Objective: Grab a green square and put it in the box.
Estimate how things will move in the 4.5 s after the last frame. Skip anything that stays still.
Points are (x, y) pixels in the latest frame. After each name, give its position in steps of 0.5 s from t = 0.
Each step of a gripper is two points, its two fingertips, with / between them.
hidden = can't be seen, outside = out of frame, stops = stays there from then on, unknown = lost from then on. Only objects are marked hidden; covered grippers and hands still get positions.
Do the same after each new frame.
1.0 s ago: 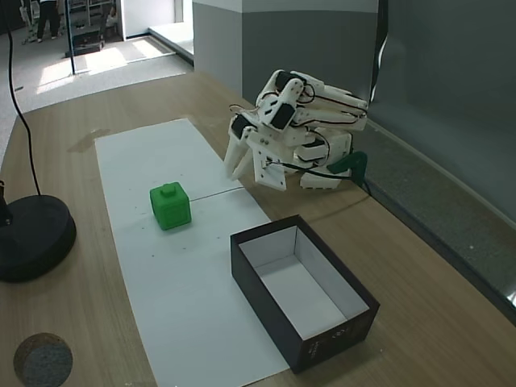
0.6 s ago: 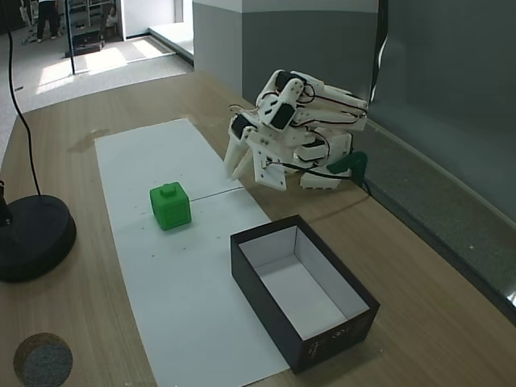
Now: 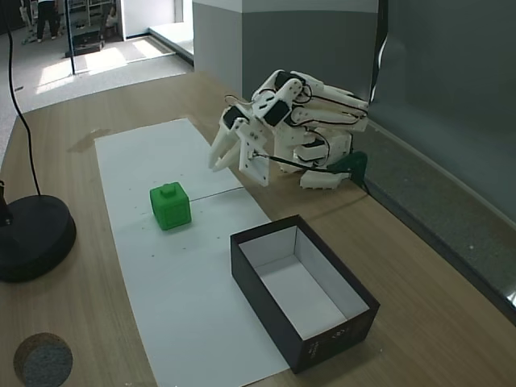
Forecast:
green cube: (170, 206) (170, 206) (170, 206) (167, 192) (164, 178) (293, 189) (296, 242) (293, 274) stops
gripper: (216, 173)/(215, 173) (193, 126)/(179, 97) (204, 176)/(172, 178) (188, 202)/(153, 212) (177, 180)/(156, 184) (300, 179)/(302, 185) (300, 237)/(301, 249) (294, 205)/(293, 220) (239, 33)/(239, 33) (208, 69)/(208, 69)

